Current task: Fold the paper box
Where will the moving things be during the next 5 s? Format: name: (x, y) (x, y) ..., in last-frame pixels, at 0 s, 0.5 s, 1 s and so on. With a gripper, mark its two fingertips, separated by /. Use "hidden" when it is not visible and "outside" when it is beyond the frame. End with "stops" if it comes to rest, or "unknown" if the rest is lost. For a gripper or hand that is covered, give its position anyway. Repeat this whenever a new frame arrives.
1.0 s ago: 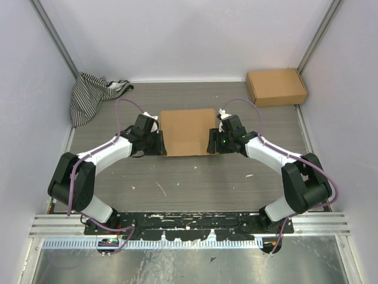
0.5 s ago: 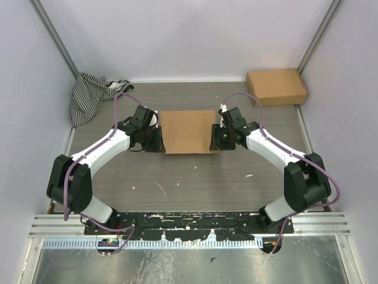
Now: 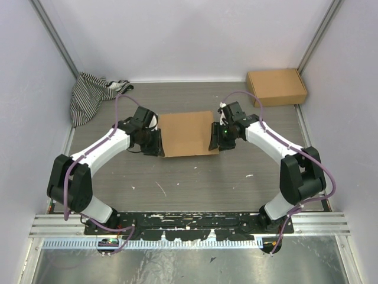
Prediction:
brown cardboard box: (187, 134) (187, 135) (188, 135) (188, 136) (187, 137) (187, 137) (187, 137) (190, 135) (193, 134) stops
robot's left gripper: (159, 155)/(164, 155) (159, 157)/(165, 156) (160, 158)/(166, 157) (158, 159)/(164, 159) (159, 159)/(164, 158) (153, 158)/(159, 158) (169, 122)/(175, 121) (183, 133)/(189, 132) (187, 132)/(192, 132) stops
robot's right gripper: (209, 149)/(218, 150) (209, 151)/(218, 152) (210, 150)/(219, 152) (210, 150)/(219, 151) (211, 150)/(219, 151) (217, 154)/(222, 154) (217, 152)/(217, 152) (214, 156)/(214, 156) (204, 151)/(204, 151) (181, 158)/(181, 158) (176, 155)/(176, 155)

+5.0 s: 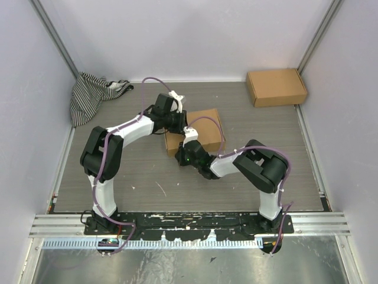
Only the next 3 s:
brown cardboard box: (194, 133) (193, 133) (193, 132) (194, 130) (199, 115) (201, 102) (201, 102)
robot's left gripper: (186, 133)/(190, 134) (183, 127)/(191, 128) (160, 137)/(171, 137) (161, 144)/(172, 143) (173, 123)/(183, 121) (172, 110)/(182, 107) (146, 119)/(162, 116)
robot's right gripper: (176, 155)/(176, 155) (186, 150)/(186, 150) (206, 134)/(222, 135) (211, 137)/(225, 138) (217, 118)/(228, 121) (219, 107)/(231, 111) (235, 97)/(254, 103)

